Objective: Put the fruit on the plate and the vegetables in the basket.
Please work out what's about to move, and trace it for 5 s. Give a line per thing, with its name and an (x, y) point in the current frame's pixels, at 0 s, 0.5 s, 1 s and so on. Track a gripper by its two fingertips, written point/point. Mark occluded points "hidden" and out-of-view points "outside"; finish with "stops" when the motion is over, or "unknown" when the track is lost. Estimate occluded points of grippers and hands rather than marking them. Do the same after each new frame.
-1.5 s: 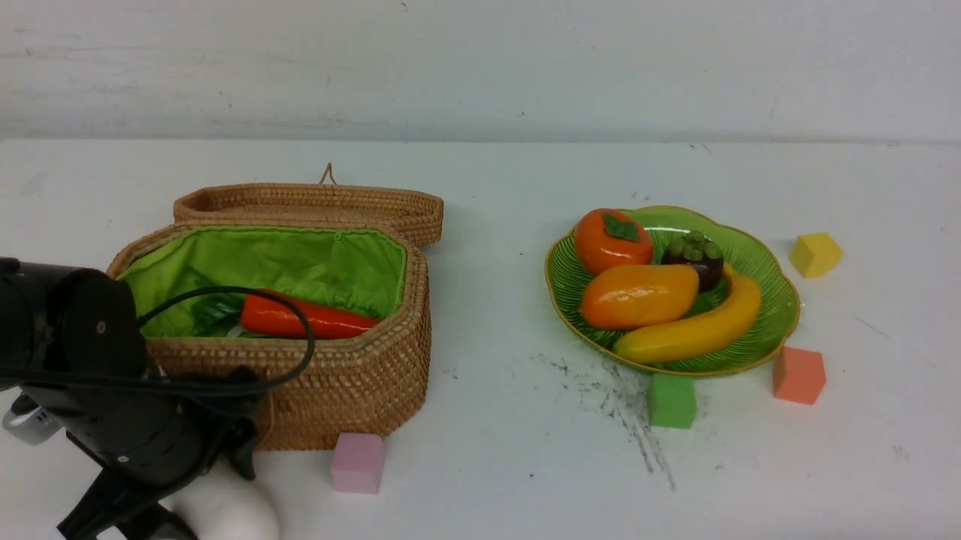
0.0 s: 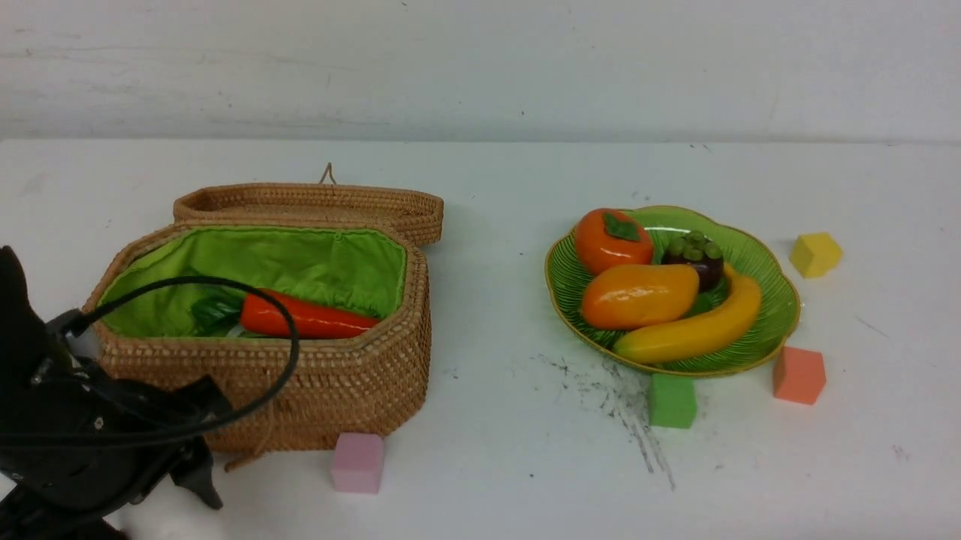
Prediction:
white radish: (162, 525) (247, 277) (266, 256) (268, 314) (269, 351) stops
robot's left gripper: outside/(203, 504) (233, 252)/(273, 190) (260, 291)/(290, 234) (216, 323)/(266, 262) (29, 356)/(37, 353) outside outside outside outside stops

